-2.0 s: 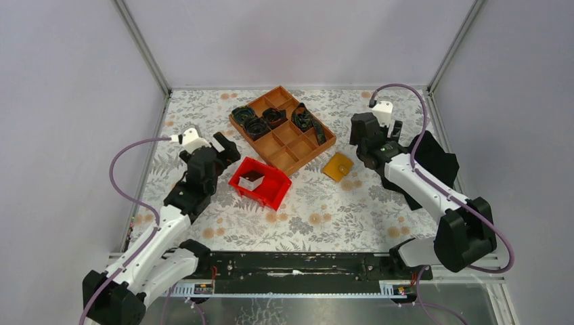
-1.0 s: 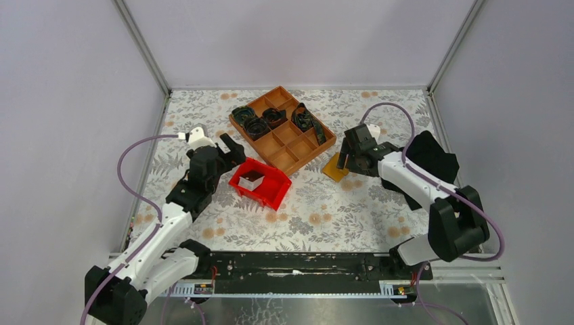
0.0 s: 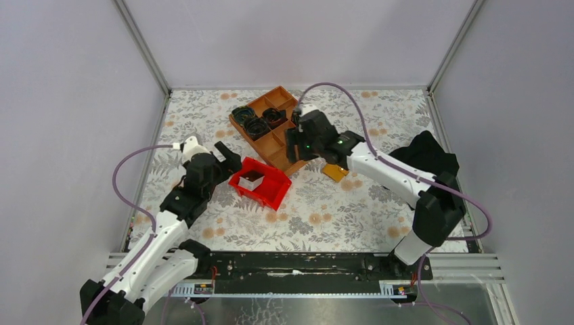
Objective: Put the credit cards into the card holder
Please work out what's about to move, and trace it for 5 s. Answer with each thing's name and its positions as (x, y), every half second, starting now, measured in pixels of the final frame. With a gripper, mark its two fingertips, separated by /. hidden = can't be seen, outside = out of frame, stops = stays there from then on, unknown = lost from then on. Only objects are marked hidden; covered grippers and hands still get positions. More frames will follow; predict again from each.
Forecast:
robot's left gripper: (218, 167)/(238, 155) (214, 190)/(225, 169) (215, 201)/(222, 179) (216, 205)/(223, 183) (217, 207)/(224, 185) (218, 208)/(225, 185) (218, 207)/(226, 185) (219, 209)/(226, 187) (219, 213)/(227, 191) stops
robot's right gripper: (288, 155)/(306, 150) (256, 174)/(270, 161) (247, 180)/(258, 168) (243, 184)/(253, 172) (243, 184)/(251, 175) (243, 184)/(250, 177) (241, 183)/(247, 176) (241, 184)/(248, 176) (244, 181)/(246, 179) stops

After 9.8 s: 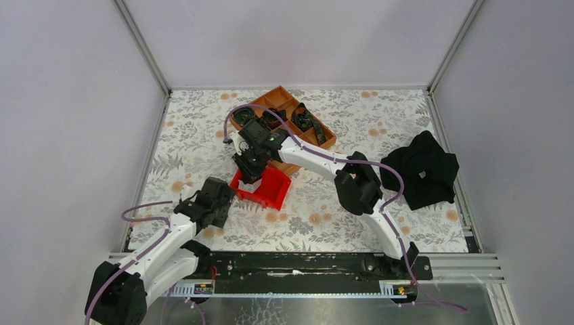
black credit card: hidden hidden (252, 178) (252, 176) (253, 173) (255, 170) (259, 166) (264, 161) (270, 158) hidden hidden
robot's left gripper: (227, 213)/(234, 193) (227, 213)/(235, 192) (228, 213)/(235, 192) (228, 212)/(235, 191) (228, 212)/(235, 191) (228, 213)/(235, 192) (227, 212)/(235, 191) (224, 202)/(233, 181) (224, 181)/(232, 159) (255, 183)/(260, 163) (269, 184)/(273, 166)
robot's right gripper: (245, 182)/(246, 181) (246, 181)/(247, 180) (247, 179)/(248, 178) (249, 175)/(250, 174) (253, 170)/(254, 168) (258, 164)/(260, 163) (259, 164)/(259, 164) (260, 164)/(260, 164) (276, 154)/(276, 154) (285, 171)/(285, 171) (279, 179)/(279, 179)

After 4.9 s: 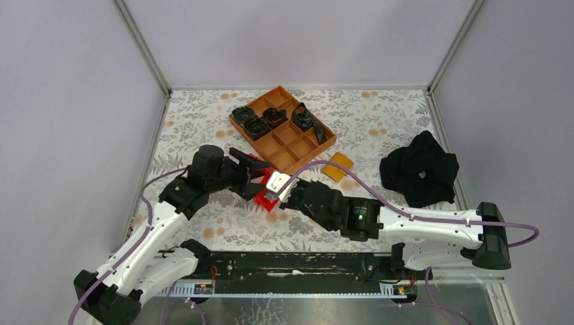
black credit card: hidden hidden hidden (275, 173) (281, 167) (289, 167) (294, 166) (297, 165) (305, 161) (323, 155) (332, 160)
robot's left gripper: (268, 185)/(273, 165) (273, 176)/(274, 169) (276, 176)/(276, 176) (273, 170)/(273, 170) (283, 160)/(283, 160) (291, 159)/(291, 159) (296, 156)/(296, 156) (299, 157)/(299, 157) (300, 159)/(301, 153) (304, 155)/(312, 151) (304, 170)/(313, 169)
robot's right gripper: (280, 178)/(280, 178) (274, 184)/(274, 184) (275, 186)/(277, 181) (286, 191)/(297, 178) (300, 159)/(315, 154) (294, 162)/(306, 161) (295, 169)/(302, 170) (300, 164)/(301, 165) (303, 163)/(303, 163) (325, 152)/(325, 152) (338, 154)/(338, 154)

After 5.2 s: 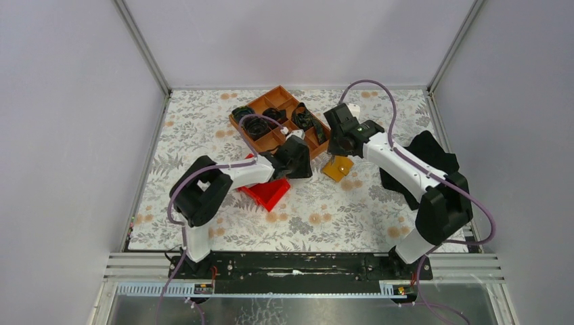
robot's left gripper: (301, 172)/(310, 172) (305, 170)/(314, 170) (311, 168)/(321, 168) (315, 167)/(328, 167) (316, 167)/(328, 167) (315, 168)/(327, 168) stops
robot's right gripper: (335, 151)/(335, 151) (337, 158)/(337, 158) (340, 159)/(340, 159) (342, 162)/(342, 162) (346, 163)/(346, 163) (348, 159)/(348, 159) (339, 162)/(339, 162) (341, 165)/(341, 165) (349, 167)/(349, 167) stops

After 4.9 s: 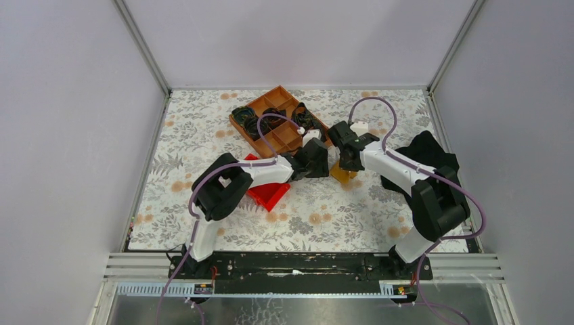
robot's left gripper: (314, 171)/(326, 170) (313, 173)/(327, 173) (314, 173)/(327, 173) (315, 174)/(329, 173) (320, 173)/(334, 171) (323, 171)/(336, 169) stops

